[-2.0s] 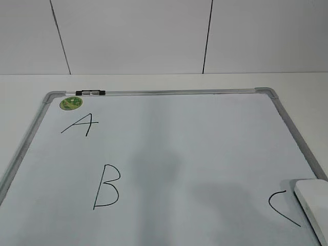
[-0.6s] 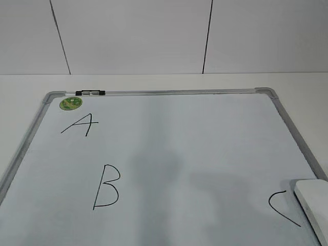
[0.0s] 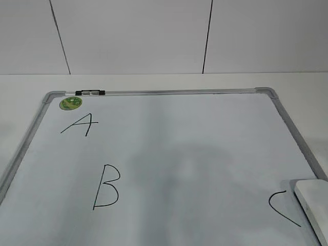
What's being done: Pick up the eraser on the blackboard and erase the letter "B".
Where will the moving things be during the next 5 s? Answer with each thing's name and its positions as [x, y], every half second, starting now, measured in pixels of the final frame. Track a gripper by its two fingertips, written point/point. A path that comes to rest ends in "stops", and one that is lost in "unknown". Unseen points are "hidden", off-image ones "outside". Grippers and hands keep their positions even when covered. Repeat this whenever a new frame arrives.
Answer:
robot's left gripper: outside outside outside/[13, 110] [24, 125]/[36, 125] [28, 138]/[40, 138] [31, 138]/[43, 137] [34, 143]/[45, 143] [39, 143]/[41, 143] stops

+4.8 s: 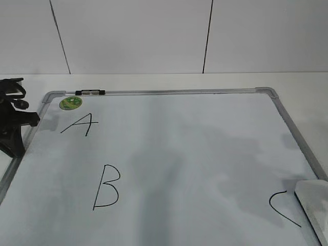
white board eraser: [322, 212] [322, 212] [322, 212] [322, 212] [323, 212] [323, 212] [324, 213] [325, 208] [313, 192] [242, 174] [177, 163]
robot's right gripper: outside [322, 213]/outside [315, 221]/outside [312, 227]/outside [314, 223]/outside [315, 225]/outside [314, 230]/outside [317, 220]/outside [317, 199]/outside [232, 153]/[264, 147] [154, 157]/[181, 147]

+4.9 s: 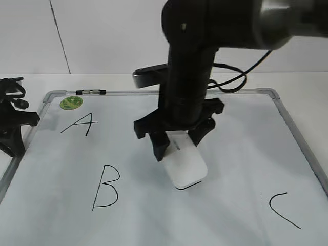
white board eraser: [182, 159] [152, 180] [123, 200] [93, 221] [107, 206] [139, 170] [128, 175] [90, 214] [105, 196] [144, 160] [187, 128]
robot's right gripper: [161, 155]/[188, 145] [138, 158]/[164, 148] [126, 167]/[152, 156] [60, 233]/[92, 208] [74, 217]/[104, 195] [126, 166]/[151, 154] [113, 174]/[137, 158] [51, 235]/[82, 208] [73, 209]/[102, 187] [132, 153]/[156, 144] [142, 115]/[168, 108]

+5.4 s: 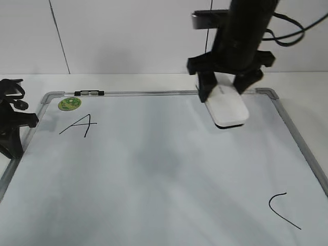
white board eraser: [224, 101] [250, 116] [275, 130] [292, 140] [292, 140] [291, 142] [288, 145] stops
robot's left gripper: [37, 146]/[39, 146] [37, 146]/[39, 146] [37, 146]/[39, 146] [37, 146]/[39, 146] [37, 146]/[39, 146] [38, 146]/[39, 146] [38, 146]/[40, 146] [35, 147]/[42, 146] [27, 143]/[43, 142] [8, 125]/[26, 124] outside
robot's right gripper: [205, 98]/[231, 95] [278, 139]/[308, 138] [278, 130]/[307, 129] [274, 137]/[302, 136] [274, 137]/[302, 136] [274, 138]/[302, 136] [274, 134]/[307, 133] [276, 116]/[307, 114] [277, 115]/[308, 113] [290, 92]/[324, 92] outside

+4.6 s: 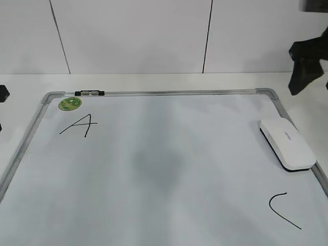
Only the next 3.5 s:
robot's left gripper: [5, 122]/[22, 121] outside outside outside stops
robot's right gripper: [294, 91]/outside outside outside outside stops

